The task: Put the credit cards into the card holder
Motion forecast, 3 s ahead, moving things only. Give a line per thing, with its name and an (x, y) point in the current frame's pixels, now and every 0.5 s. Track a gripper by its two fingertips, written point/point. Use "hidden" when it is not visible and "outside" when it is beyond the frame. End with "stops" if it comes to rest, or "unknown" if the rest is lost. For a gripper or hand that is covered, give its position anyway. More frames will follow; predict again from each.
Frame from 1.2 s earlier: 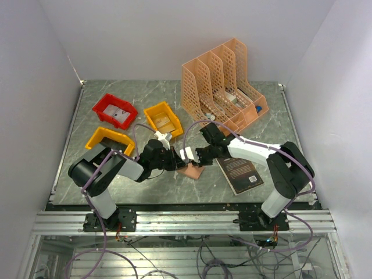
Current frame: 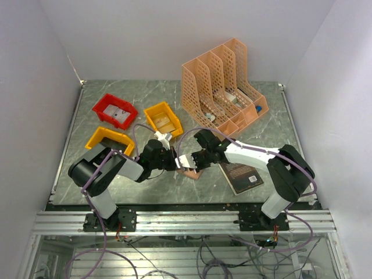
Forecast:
robot's left gripper: (187, 165)/(187, 165) (186, 166)/(186, 166) (189, 163)/(189, 163) (191, 163)/(191, 163) (186, 154)/(187, 154) (156, 106)/(174, 109) (148, 80)/(168, 86)
robot's right gripper: (193, 167)/(193, 166) (192, 167)/(192, 166) (192, 167)/(191, 167) (191, 167)/(191, 167) (199, 163)/(196, 155) (221, 107)/(233, 87) (241, 62)/(266, 46)

